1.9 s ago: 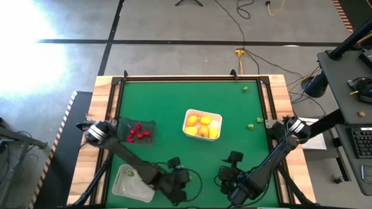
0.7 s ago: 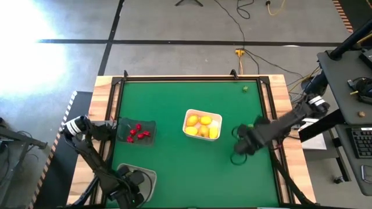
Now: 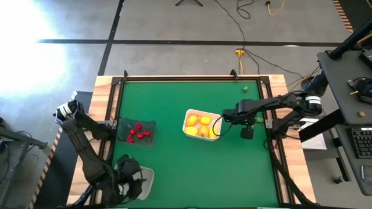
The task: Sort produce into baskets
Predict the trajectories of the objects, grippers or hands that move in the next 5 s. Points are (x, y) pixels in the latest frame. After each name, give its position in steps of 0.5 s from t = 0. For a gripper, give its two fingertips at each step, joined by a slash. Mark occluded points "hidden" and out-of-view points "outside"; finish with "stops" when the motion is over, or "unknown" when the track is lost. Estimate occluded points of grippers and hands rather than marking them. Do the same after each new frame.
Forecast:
small green fruit: (251, 127) hidden hidden hidden hidden hidden (200, 172) (195, 174) (184, 179) (173, 184) hidden
robot's left gripper: (142, 171)/(146, 180) (160, 151)/(163, 158) (170, 149)/(172, 154) (174, 149)/(176, 153) (175, 151)/(178, 156) (182, 159)/(184, 167) (195, 166)/(198, 176) (199, 166)/(203, 176) (200, 170)/(201, 171) (175, 184)/(175, 186) (136, 182)/(137, 185)
robot's right gripper: (250, 130)/(251, 120) (251, 130)/(251, 123) (251, 125)/(251, 124) (242, 149)/(242, 148) (209, 169)/(209, 167) (202, 175)/(201, 169) (214, 181)/(213, 170) (213, 181)/(214, 169) (214, 180)/(214, 170) (214, 179)/(214, 170) (213, 177)/(213, 168)

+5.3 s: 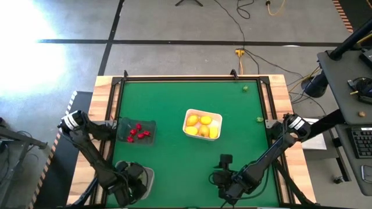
robot's left gripper: (138, 178)/(141, 182) (130, 167)/(136, 176) (165, 155)/(170, 167) (188, 148)/(191, 157) (187, 145)/(190, 155) (187, 138)/(190, 148) (188, 133)/(192, 142) stops
robot's right gripper: (214, 178)/(214, 169) (231, 155)/(234, 147) (253, 141)/(254, 133) (258, 127)/(259, 120) (256, 123)/(259, 117) (254, 120)/(258, 112) (237, 86)/(245, 85) (242, 87)/(249, 88) (242, 83)/(248, 83) (242, 82)/(246, 82) (234, 91)/(237, 90)

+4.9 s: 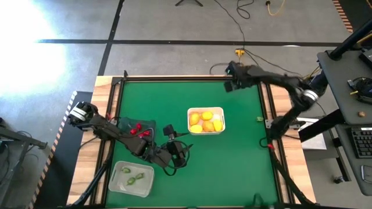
small green fruit: hidden hidden hidden hidden (196, 170) (197, 169) (199, 167) (194, 167) (177, 170) (161, 173) (152, 175)
robot's left gripper: (189, 134)/(193, 144) (189, 147)/(192, 158) (183, 168)/(185, 180) (189, 167)/(193, 179) (196, 164)/(199, 175) (195, 164)/(197, 172) (199, 164)/(201, 171) (199, 160)/(204, 169) (199, 161)/(202, 165) (184, 164)/(186, 168) (137, 179)/(139, 183)
robot's right gripper: (238, 85)/(241, 84) (222, 145)/(223, 142) (202, 172)/(203, 169) (197, 178)/(198, 169) (210, 182)/(211, 170) (210, 180)/(210, 169) (214, 174)/(215, 164) (214, 171)/(215, 162) (215, 170)/(216, 160) (219, 166)/(220, 157) (217, 164)/(218, 155)

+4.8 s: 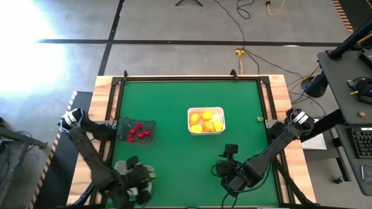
robot's left gripper: (155, 173)/(156, 177) (132, 181)/(134, 185) (127, 177)/(132, 186) (148, 149)/(155, 162) (164, 133)/(172, 142) (165, 133)/(172, 142) (165, 133)/(172, 142) (165, 131)/(174, 140) (166, 131)/(175, 140) (177, 156)/(180, 168) (178, 165)/(182, 177)
robot's right gripper: (218, 165)/(219, 156) (217, 163)/(218, 154) (240, 148)/(242, 136) (247, 111)/(256, 107) (251, 113)/(259, 112) (254, 118)/(262, 117) (258, 121)/(262, 120) (257, 122)/(259, 122) (250, 130)/(251, 130) (216, 171)/(216, 170) (196, 178)/(196, 176)

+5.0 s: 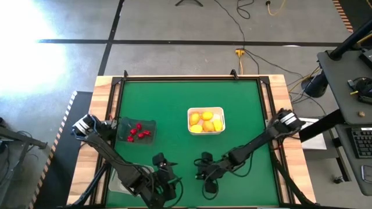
small green fruit: hidden hidden hidden (141, 175) (140, 174) (140, 174) hidden hidden (142, 183) stops
small green fruit: hidden hidden hidden (203, 176) (183, 184) hidden hidden hidden (132, 182) stops
robot's left gripper: (178, 165)/(182, 177) (184, 163)/(189, 176) (199, 169)/(202, 182) (205, 169)/(207, 178) (201, 180)/(201, 182) (141, 185)/(142, 187) (136, 179)/(137, 181) (131, 178)/(135, 184) (175, 140)/(176, 144) (180, 121)/(180, 121) (158, 111)/(158, 111)
robot's right gripper: (196, 178)/(196, 176) (194, 179)/(194, 173) (207, 173)/(208, 163) (211, 173)/(213, 163) (215, 166)/(216, 158) (208, 163)/(209, 154) (208, 163)/(209, 154) (207, 164)/(207, 156) (188, 145)/(188, 145) (216, 120)/(216, 120) (228, 118)/(228, 118)

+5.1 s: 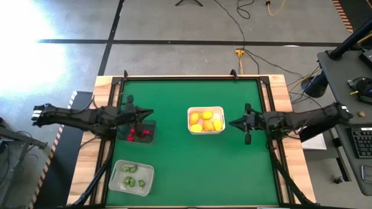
robot's left gripper: (154, 111)/(154, 111) (143, 112)/(143, 112) (147, 117)/(147, 117) (149, 119)/(149, 119) stops
robot's right gripper: (229, 122)/(229, 122) (232, 126)/(232, 126) (231, 129)/(231, 129) stops

